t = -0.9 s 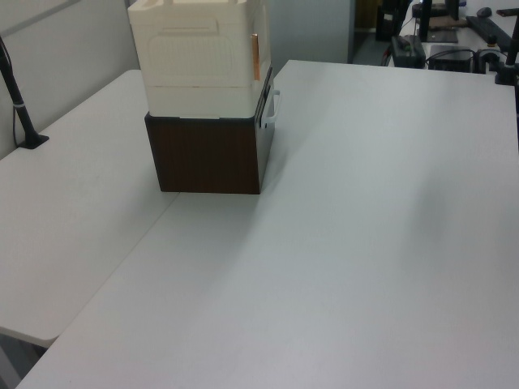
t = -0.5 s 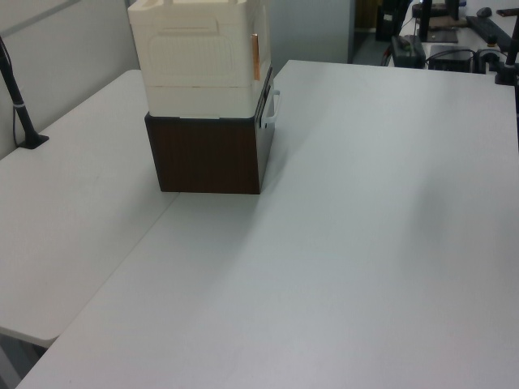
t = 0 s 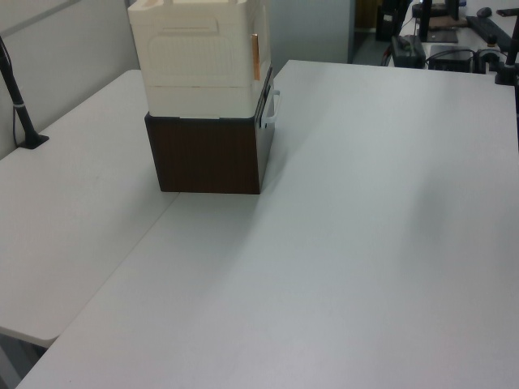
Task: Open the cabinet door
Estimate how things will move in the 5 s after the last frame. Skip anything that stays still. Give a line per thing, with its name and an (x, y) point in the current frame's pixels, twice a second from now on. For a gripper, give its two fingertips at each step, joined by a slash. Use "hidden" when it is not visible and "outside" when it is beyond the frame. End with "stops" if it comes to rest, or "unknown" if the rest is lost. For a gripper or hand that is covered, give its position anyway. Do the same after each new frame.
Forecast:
gripper: (399, 21)/(387, 32) (399, 21)/(387, 32) (387, 23)/(379, 35) (347, 22)/(340, 36) (305, 21)/(298, 26) (283, 27)/(276, 31) (267, 30)/(261, 34) (258, 36)/(252, 40) stops

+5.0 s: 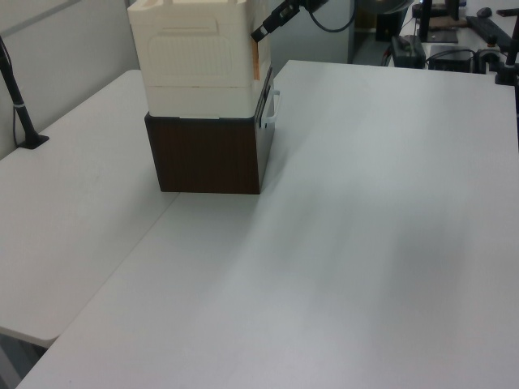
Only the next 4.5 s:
cream cabinet door with copper handle: (259, 38) (262, 38) (266, 38) (272, 37) (290, 31) (308, 23) (311, 19) stops
gripper: (256, 38)/(254, 39) (265, 38)/(263, 40) (274, 36)/(273, 38) (284, 32)/(283, 33) (325, 17)/(318, 22) outside outside outside outside/(390, 0) (388, 30)/(377, 36)

